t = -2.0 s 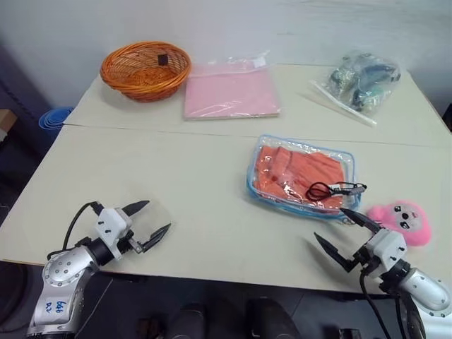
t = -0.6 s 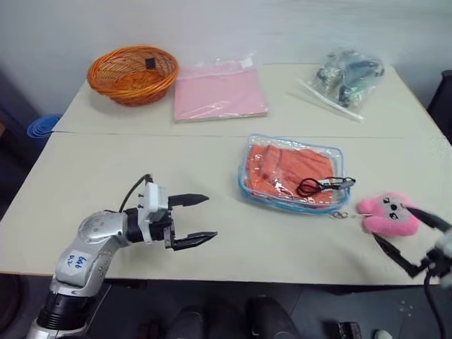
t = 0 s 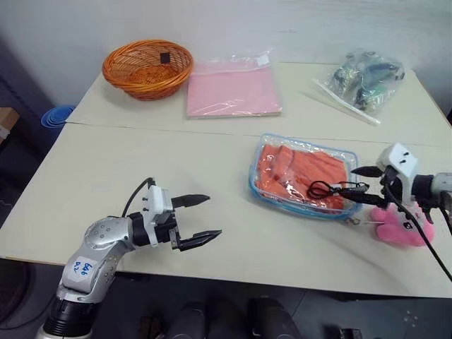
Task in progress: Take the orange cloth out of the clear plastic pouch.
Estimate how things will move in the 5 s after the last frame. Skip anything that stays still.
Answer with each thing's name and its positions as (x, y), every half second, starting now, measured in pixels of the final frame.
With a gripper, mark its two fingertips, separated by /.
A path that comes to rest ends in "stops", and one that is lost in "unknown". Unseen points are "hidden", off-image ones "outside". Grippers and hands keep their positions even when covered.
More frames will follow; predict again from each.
clear plastic pouch with blue trim: (305, 177) (305, 177) (297, 174) (300, 174) (302, 176) (309, 176) (294, 178) (260, 184) (246, 189) (248, 191) (246, 193)
orange cloth: (302, 176) (302, 176) (295, 174) (297, 174) (298, 175) (305, 176) (290, 178) (257, 184) (244, 188) (245, 190) (243, 192)
pink plush keychain: (403, 224) (403, 224) (395, 216) (398, 217) (399, 220) (406, 224) (387, 220) (347, 214) (331, 211) (331, 211) (329, 218)
black coiled cord with tag: (338, 189) (340, 174) (436, 192) (448, 200) (446, 204) (449, 207) (447, 206) stops
left gripper: (210, 198)/(222, 231) (210, 194)/(223, 227) (208, 194)/(220, 227) (205, 196)/(217, 228) (206, 187)/(212, 219) (258, 175)/(257, 201) (262, 189)/(261, 199) (226, 200)/(225, 206) (206, 199)/(206, 211) (197, 193)/(196, 222) (197, 202)/(196, 238)
right gripper: (351, 171)/(339, 193) (349, 177)/(347, 182) outside outside (410, 211)/(397, 224) (366, 217)/(340, 246) (360, 216)/(334, 244) (348, 214)/(323, 244) (349, 213)/(326, 242) (353, 208)/(337, 232) (340, 210)/(333, 226)

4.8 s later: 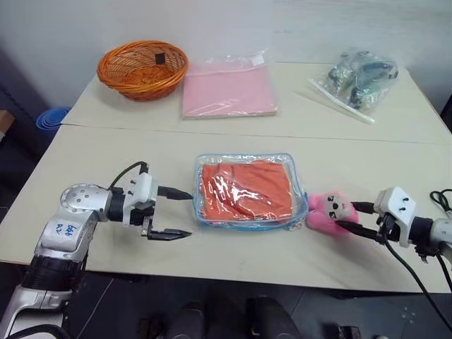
clear plastic pouch with blue trim: (249, 191) (240, 195) (237, 196) (254, 187) (252, 184) (250, 184) (251, 184) (248, 180) (247, 176) (251, 175) (255, 174)
orange cloth: (246, 191) (238, 194) (234, 195) (250, 187) (249, 183) (247, 183) (249, 182) (246, 179) (244, 174) (249, 174) (253, 174)
pink plush keychain: (332, 213) (325, 225) (328, 227) (313, 242) (288, 236) (288, 237) (292, 240) (292, 240) (291, 238) (291, 236) (290, 233)
left gripper: (193, 198)/(192, 234) (202, 208)/(203, 244) (214, 213)/(216, 248) (233, 200)/(238, 234) (232, 199)/(237, 232) (204, 199)/(206, 234) (200, 208)/(202, 245) (224, 212)/(226, 250) (248, 212)/(249, 246) (262, 220)/(262, 242) (276, 229)/(275, 238)
right gripper: (343, 203)/(335, 222) (337, 219)/(332, 231) (342, 225)/(337, 232) (327, 240)/(323, 248) (300, 229)/(295, 245) (332, 211)/(324, 238) (319, 188)/(316, 221) (294, 184)/(297, 201) (291, 190)/(293, 195) (293, 195)/(295, 199) (295, 199)/(297, 203)

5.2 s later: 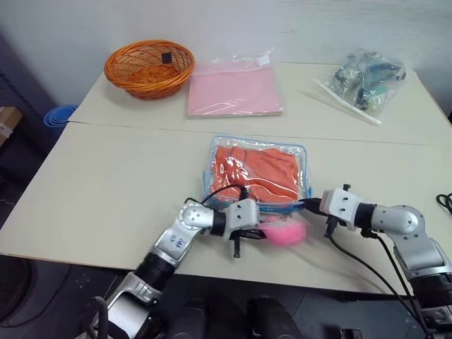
clear plastic pouch with blue trim: (258, 174) (264, 177) (266, 181) (262, 182) (264, 183) (268, 184) (268, 183) (268, 183) (269, 183) (270, 182) (275, 179)
orange cloth: (256, 174) (262, 178) (264, 182) (261, 183) (262, 183) (266, 184) (265, 184) (265, 184) (266, 184) (267, 183) (271, 179)
pink plush keychain: (282, 230) (217, 204) (169, 184) (162, 183) (176, 193) (186, 196) (185, 194) (185, 194) (186, 194) (186, 194) (192, 196)
left gripper: (268, 230)/(267, 236) (208, 207)/(209, 213) (161, 186)/(165, 194) (131, 176)/(145, 196) (170, 185)/(178, 216) (210, 185)/(215, 220) (246, 191)/(246, 213) (249, 203)/(247, 209) (245, 199)/(241, 217) (247, 201)/(246, 204) (256, 186)/(256, 189)
right gripper: (298, 201)/(300, 204) (306, 205)/(308, 209) (312, 208)/(314, 215) (330, 196)/(321, 220) (308, 200)/(299, 232) (301, 209)/(291, 246) (330, 218)/(311, 252) (335, 219)/(314, 252) (333, 220)/(312, 253) (322, 222)/(301, 255) (294, 221)/(277, 257)

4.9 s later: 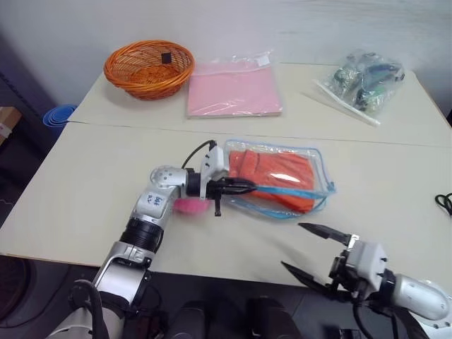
clear plastic pouch with blue trim: (275, 179) (275, 181) (276, 180) (277, 180) (280, 180) (280, 181) (281, 180) (279, 178) (279, 176) (273, 170) (255, 161)
orange cloth: (271, 179) (271, 179) (273, 179) (275, 179) (276, 180) (277, 180) (276, 178) (275, 176) (273, 178) (297, 217) (346, 224)
left gripper: (256, 185)/(256, 189) (256, 188)/(255, 191) (258, 194)/(257, 198) (260, 201)/(259, 204) (265, 186)/(264, 189) (267, 178)/(267, 182) (267, 179)/(266, 183) (269, 180)/(268, 184) (266, 178)/(266, 181) (251, 163)/(250, 166) (239, 156)/(239, 159)
right gripper: (297, 224)/(280, 261) (279, 208)/(262, 242) (308, 212)/(286, 243) (336, 215)/(310, 244) (324, 220)/(300, 251) (301, 198)/(280, 226) (289, 182)/(270, 204) (274, 181)/(264, 195) (272, 183)/(270, 189) (316, 207)/(314, 213) (374, 223)/(370, 231)

